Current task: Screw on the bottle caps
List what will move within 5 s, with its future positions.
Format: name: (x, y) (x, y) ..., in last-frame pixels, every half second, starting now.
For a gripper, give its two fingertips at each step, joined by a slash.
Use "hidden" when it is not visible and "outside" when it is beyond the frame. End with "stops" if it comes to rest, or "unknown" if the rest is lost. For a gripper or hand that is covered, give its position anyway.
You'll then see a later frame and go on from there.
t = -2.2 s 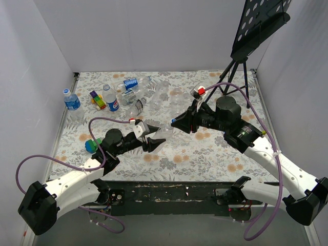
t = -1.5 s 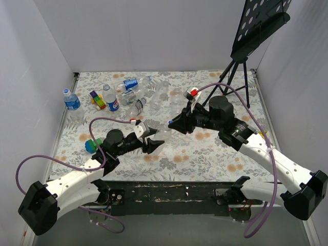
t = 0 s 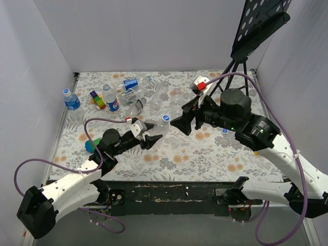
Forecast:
clear plastic bottle: (158, 134) (164, 152) (165, 152) (165, 153) (161, 148) (157, 144) (160, 144) (163, 148) (165, 153) (165, 154) (156, 146)
blue bottle cap: (166, 118) (177, 139) (177, 141) (177, 141) hidden hidden (177, 136) (178, 139) (180, 145) (180, 146) hidden
robot's left gripper: (157, 126)/(162, 135) (167, 144)/(168, 154) (167, 146)/(167, 156) (167, 146)/(167, 156) (166, 145)/(167, 155) (157, 137)/(162, 146) (159, 133)/(164, 142) (167, 147)/(168, 157) (168, 149)/(168, 159) (168, 149)/(169, 159) (158, 140)/(162, 149)
robot's right gripper: (170, 122)/(181, 108) (180, 145)/(181, 129) (180, 147)/(179, 135) (177, 146)/(176, 137) (175, 144)/(175, 138) (169, 136)/(172, 133) (171, 135)/(179, 125) (180, 150)/(180, 135) (179, 151)/(177, 140) (179, 149)/(178, 143) (168, 138)/(172, 135)

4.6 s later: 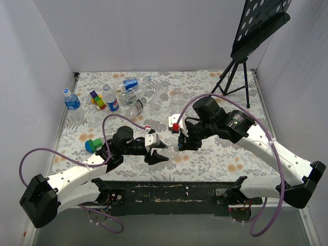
clear plastic bottle: (165, 154) (155, 145) (152, 142) (162, 147) (165, 153) (163, 147) (161, 143) (161, 143) (164, 155) (163, 154) (158, 150)
blue bottle cap: (180, 146) hidden hidden (178, 138) (180, 143) (176, 137) (175, 134) (175, 136) (178, 147) (179, 147) hidden
robot's left gripper: (168, 148)/(169, 158) (156, 140)/(161, 149) (155, 134)/(160, 142) (165, 140)/(168, 150) (168, 147)/(169, 157) (166, 143)/(168, 153) (153, 139)/(157, 147) (163, 139)/(166, 149) (168, 150)/(168, 160) (168, 150)/(168, 160) (166, 147)/(167, 156)
robot's right gripper: (178, 149)/(178, 143) (167, 138)/(171, 135) (165, 135)/(173, 129) (179, 147)/(179, 131) (180, 151)/(178, 137) (176, 144)/(176, 139) (166, 141)/(171, 138) (177, 142)/(180, 128) (177, 150)/(175, 137) (178, 152)/(175, 143) (175, 147)/(175, 141)

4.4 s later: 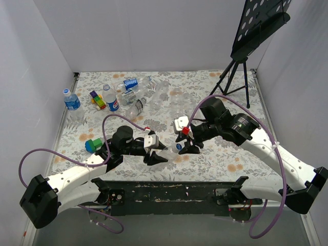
clear plastic bottle: (164, 155) (159, 151) (154, 146) (156, 147) (162, 153) (164, 156) (164, 155) (162, 153) (157, 144) (162, 149) (162, 154)
blue bottle cap: (179, 147) hidden hidden hidden (179, 149) hidden hidden hidden hidden (174, 141) (176, 147)
robot's left gripper: (168, 150)/(168, 160) (167, 149)/(168, 159) (155, 140)/(159, 149) (160, 135)/(164, 145) (168, 149)/(168, 159) (169, 153)/(168, 163) (169, 153)/(168, 163) (165, 147)/(167, 157) (157, 135)/(162, 144) (166, 144)/(167, 154) (167, 149)/(168, 159)
robot's right gripper: (178, 153)/(175, 142) (176, 149)/(176, 143) (168, 141)/(171, 139) (169, 136)/(176, 126) (182, 148)/(181, 134) (180, 154)/(177, 142) (176, 156)/(175, 149) (172, 148)/(174, 142) (163, 138)/(173, 128) (175, 151)/(175, 134) (176, 154)/(174, 141)

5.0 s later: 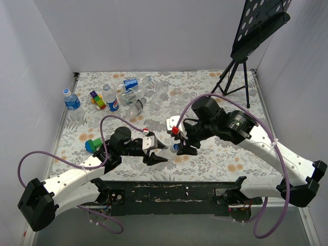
clear plastic bottle: (162, 154) (161, 150) (159, 147) (159, 147) (158, 152) (158, 158) (158, 161) (158, 159) (156, 145) (148, 132) (122, 119)
blue bottle cap: (176, 147) hidden hidden hidden hidden hidden (169, 148) (168, 148) hidden (155, 121) (123, 105)
robot's left gripper: (167, 149)/(168, 159) (167, 150)/(168, 160) (160, 139)/(164, 148) (153, 129)/(162, 146) (161, 132)/(164, 153) (167, 146)/(164, 164) (168, 147)/(164, 164) (168, 149)/(165, 161) (162, 135)/(166, 146) (152, 123)/(160, 133) (118, 109)/(131, 112)
robot's right gripper: (176, 154)/(174, 140) (175, 151)/(174, 145) (168, 140)/(171, 136) (164, 136)/(168, 133) (168, 144)/(170, 139) (167, 150)/(167, 145) (168, 153)/(167, 147) (167, 151)/(167, 146) (164, 137)/(167, 133) (165, 129)/(169, 127) (175, 132)/(188, 122)

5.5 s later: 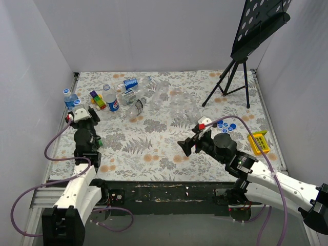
clear plastic bottle: (82, 116) (70, 120) (70, 117) (71, 119) (71, 119) (73, 119) (74, 120) (75, 121) (78, 121) stops
blue bottle cap: (77, 103) (63, 107) (63, 103) (63, 106) (63, 106) (65, 106) (67, 106) (68, 108) (71, 107) stops
robot's left gripper: (75, 111)/(88, 106) (62, 115)/(73, 109) (62, 111)/(73, 105) (63, 114)/(73, 108) (61, 115)/(74, 108) (58, 116)/(75, 107) (55, 118)/(73, 107) (52, 122)/(68, 109) (53, 125)/(70, 111) (72, 124)/(92, 116) (107, 131)/(122, 126)
robot's right gripper: (178, 141)/(192, 129) (182, 141)/(195, 129) (181, 141)/(195, 129) (181, 141)/(194, 129) (181, 142)/(194, 129) (181, 141)/(194, 128) (181, 141)/(195, 128) (182, 140)/(196, 127) (183, 140)/(196, 128) (181, 137)/(196, 127) (189, 134)/(204, 131)

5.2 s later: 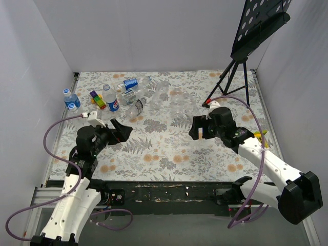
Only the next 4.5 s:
clear plastic bottle: (192, 108) (192, 108) (192, 108) (196, 111) (176, 123) (170, 128) (164, 128) (156, 126) (148, 124) (143, 129)
robot's left gripper: (117, 130)/(131, 127) (121, 127)/(136, 127) (122, 129)/(137, 129) (127, 128)/(139, 127) (144, 122)/(152, 124) (158, 120)/(170, 121) (160, 117)/(172, 117) (163, 117)/(171, 118) (144, 110)/(153, 110) (146, 117)/(152, 124)
robot's right gripper: (190, 133)/(205, 130) (189, 114)/(205, 112) (191, 116)/(201, 114) (198, 128)/(208, 127) (174, 141)/(182, 136) (167, 145)/(175, 140) (167, 145)/(176, 140) (167, 145)/(176, 140) (168, 142)/(182, 136) (199, 132)/(214, 132)

